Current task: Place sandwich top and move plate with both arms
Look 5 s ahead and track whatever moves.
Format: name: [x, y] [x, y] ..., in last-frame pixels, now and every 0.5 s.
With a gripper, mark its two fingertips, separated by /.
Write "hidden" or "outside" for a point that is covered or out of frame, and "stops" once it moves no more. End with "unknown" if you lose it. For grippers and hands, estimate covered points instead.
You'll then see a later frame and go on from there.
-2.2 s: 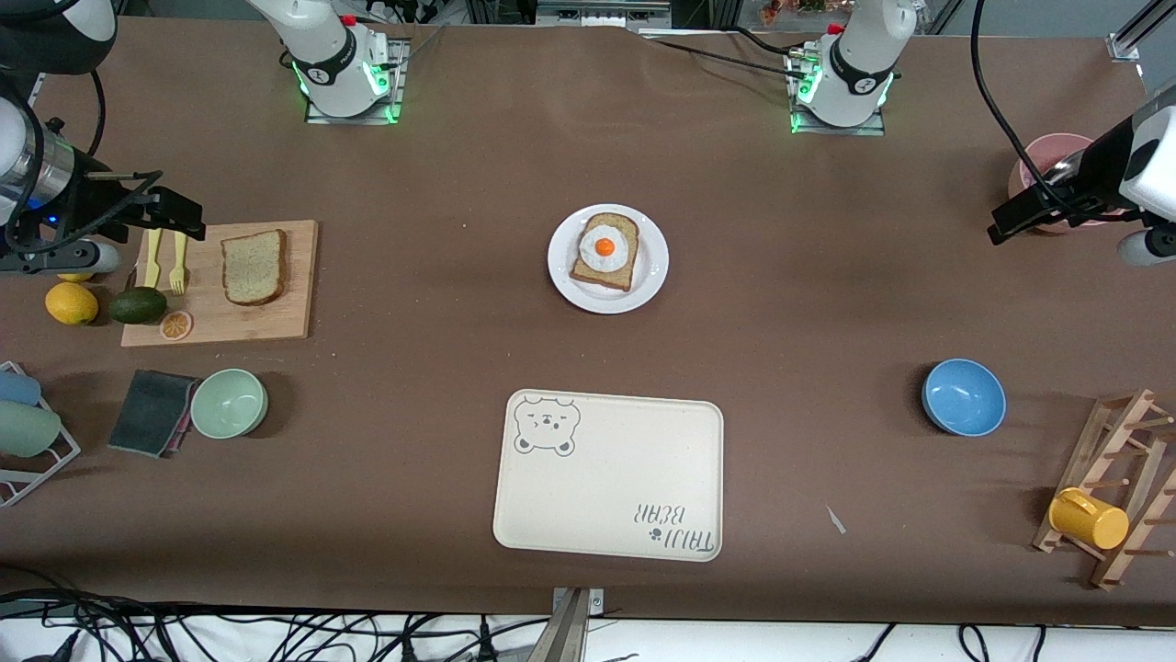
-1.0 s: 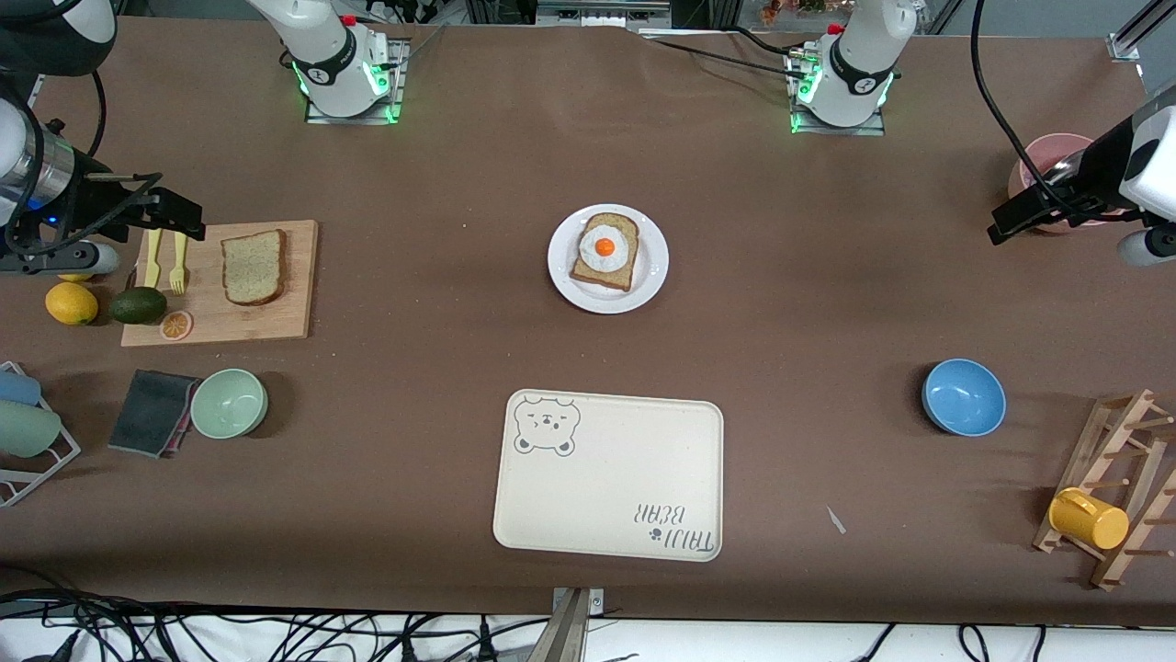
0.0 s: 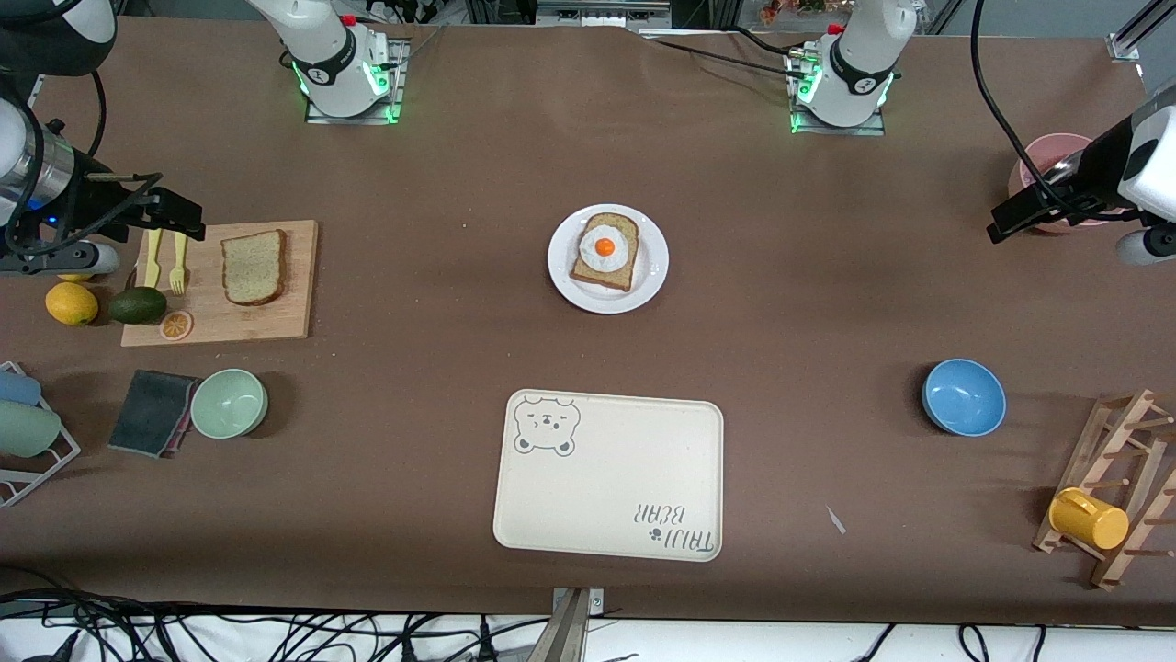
robot's right gripper: [131, 236]/[201, 234] [131, 236]/[201, 234] [131, 236]/[201, 234] [172, 259]/[236, 256] [207, 284]/[266, 282] [231, 276]/[285, 279] [250, 272]/[300, 276] [270, 276]/[288, 277] [275, 278]/[279, 278] [273, 274]/[276, 274] [368, 266]/[372, 266]

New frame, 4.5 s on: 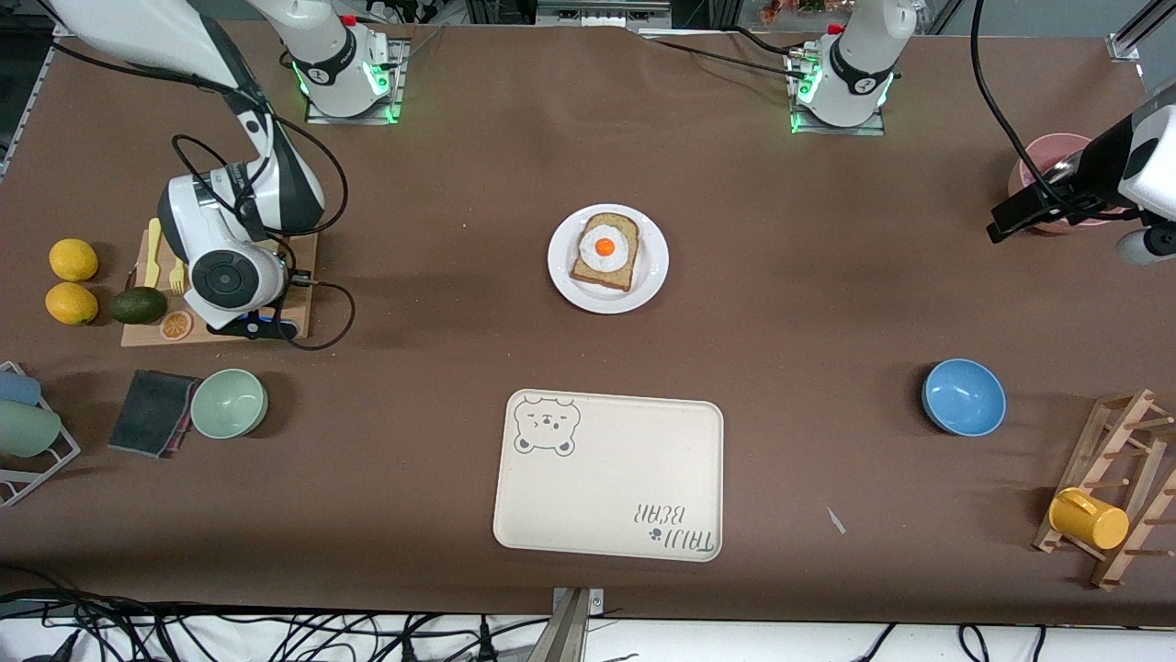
plain bread slice: hidden hidden hidden [575, 256] [588, 256] [601, 256] stops
robot's left gripper: [992, 234]/[1063, 218] [993, 234]/[1064, 218] [993, 234]/[1064, 218] [993, 234]/[1064, 218] [993, 234]/[1064, 218] [993, 234]/[1064, 218] [989, 233]/[1060, 218] [992, 234]/[1062, 218] [987, 233]/[1059, 218] [990, 233]/[1060, 217] [972, 243]/[1039, 227]
robot's right gripper: [275, 273]/[278, 274] [374, 266]/[377, 266] [497, 255]/[501, 255] [581, 244]/[584, 244] [603, 241]/[606, 241] [621, 240]/[624, 239] [618, 247]/[644, 243] [573, 258]/[625, 253] [481, 258]/[540, 250] [336, 252]/[401, 243] [196, 223]/[265, 221]

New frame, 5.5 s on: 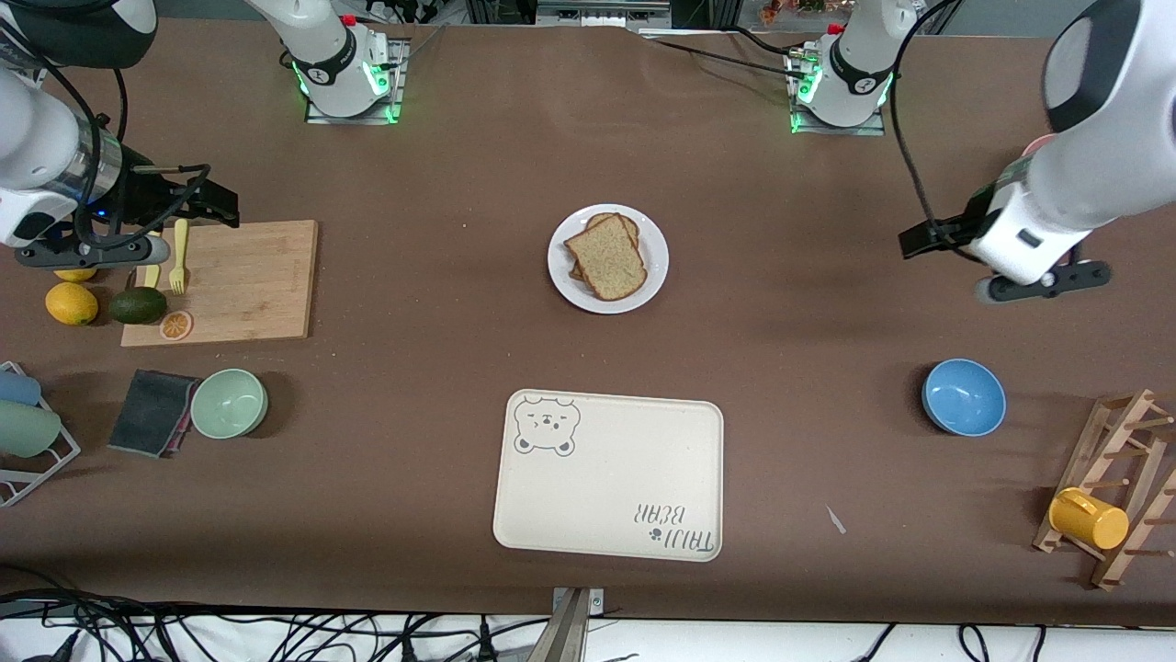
robot's left gripper: [905, 251]/[970, 241] [835, 303]/[888, 295] [767, 302]/[810, 292] [703, 284]/[738, 270] [684, 270]/[711, 268] [657, 254]/[682, 256] [642, 250]/[667, 255] [643, 252]/[659, 256] stops
robot's right gripper: [165, 225]/[234, 221] [150, 242]/[221, 238] stops

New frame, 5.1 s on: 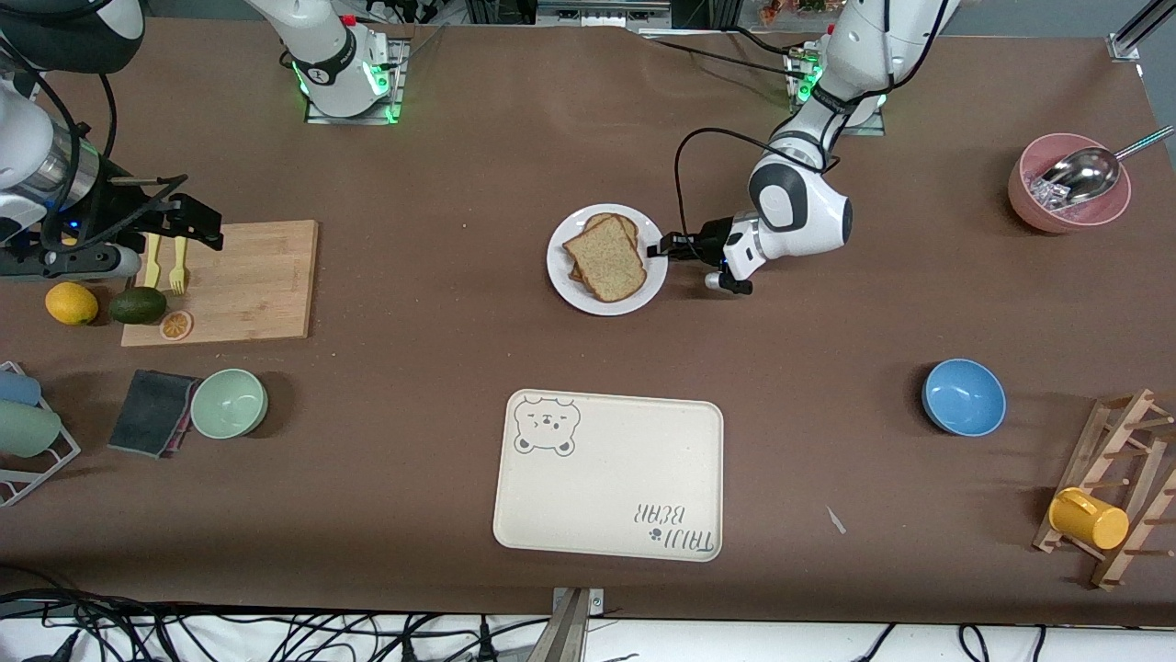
plain bread slice: [606, 259] [610, 308] [613, 358] [614, 407] [606, 448] [605, 454] stops
white round plate: [606, 259] [609, 308] [612, 358] [612, 407] [606, 448] stops
sandwich base bread slice: [605, 254] [607, 301] [609, 348] [608, 397] [600, 439] stops
robot's left gripper: [648, 253]/[650, 254] [671, 281]/[673, 282] [665, 317]/[666, 317] [653, 382]/[654, 382] [644, 422]/[645, 422] [640, 427]/[642, 426] [639, 430]/[649, 428] [663, 418]/[682, 416] [718, 388]/[734, 386] [786, 339]/[807, 349] [848, 307]/[891, 332]

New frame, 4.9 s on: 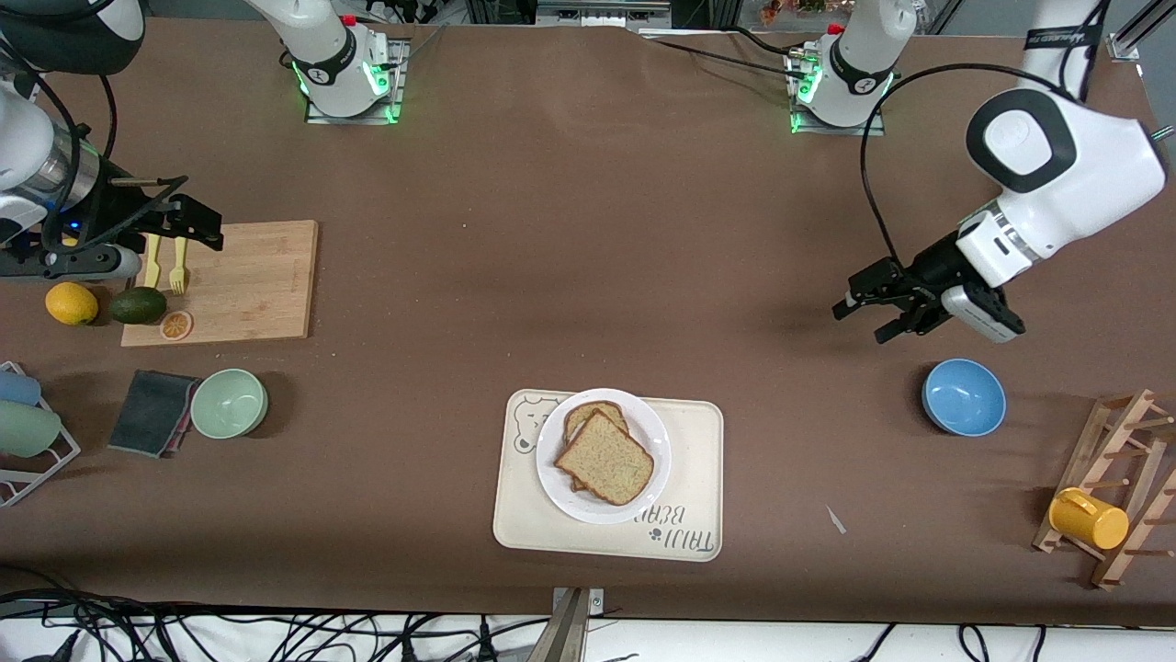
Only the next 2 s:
robot's left gripper: [839, 314]/[878, 337] [892, 277]/[949, 307] [965, 238]/[1036, 265] [969, 215]/[1042, 234] [944, 230]/[1017, 233]

